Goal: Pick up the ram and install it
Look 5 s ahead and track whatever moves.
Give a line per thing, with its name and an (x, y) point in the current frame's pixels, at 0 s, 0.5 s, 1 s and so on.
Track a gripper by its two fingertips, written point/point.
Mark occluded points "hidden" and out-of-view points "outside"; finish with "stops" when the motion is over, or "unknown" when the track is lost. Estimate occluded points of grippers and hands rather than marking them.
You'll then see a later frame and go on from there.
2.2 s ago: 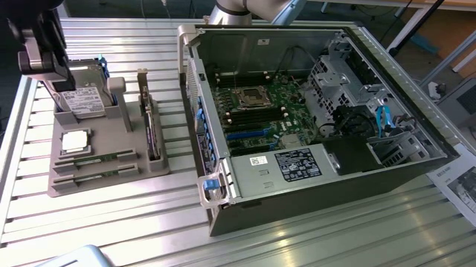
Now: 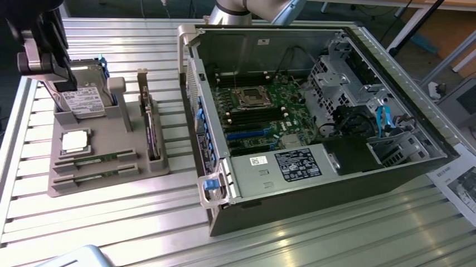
black robot gripper: (68, 90)/(68, 79) (69, 96)/(70, 84) (70, 101)/(71, 90) (72, 107)/(72, 96) (74, 113)/(74, 101) (76, 118)/(76, 107) (79, 123)/(79, 112) (80, 128)/(80, 117) (81, 131)/(80, 119) stops

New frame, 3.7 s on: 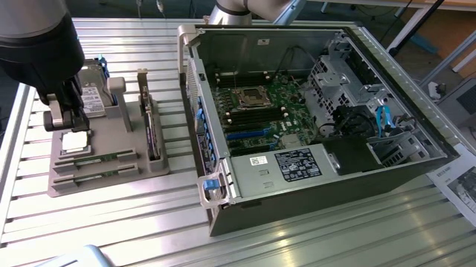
black robot gripper: (81, 131)/(80, 119) (81, 131)/(80, 119) (81, 132)/(81, 120) (82, 134)/(81, 123) (82, 137)/(82, 125) (85, 144)/(84, 132) (87, 150)/(86, 139) (90, 155)/(88, 144) stops

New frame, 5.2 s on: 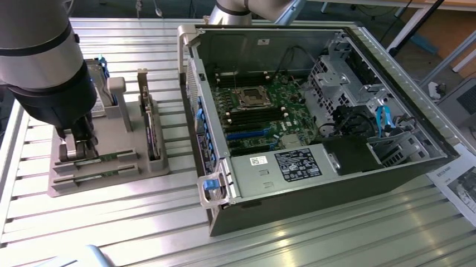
black robot gripper: (91, 158)/(89, 146) (92, 159)/(91, 148) (94, 161)/(92, 150) (96, 164)/(94, 153) (97, 166)/(95, 155) (98, 168)/(96, 156) (99, 169)/(97, 158) (99, 171)/(98, 160) (100, 173)/(99, 162) stops

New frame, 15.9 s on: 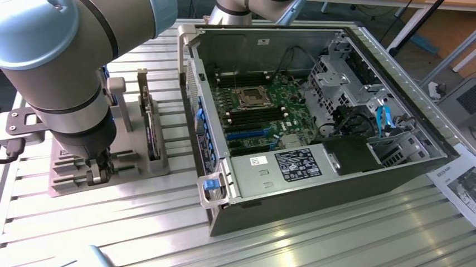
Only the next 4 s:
green RAM stick: (95, 177) (95, 176) (94, 174) (93, 172) (92, 170) (91, 167) (90, 165) (89, 162) (87, 159)
black robot gripper: (106, 175)/(105, 172) (105, 174)/(104, 171) (105, 172)/(104, 169) (104, 171)/(103, 168) (103, 168)/(102, 166) (102, 166)/(102, 163) (102, 163)/(101, 160) (101, 161)/(100, 158) (100, 158)/(99, 155)

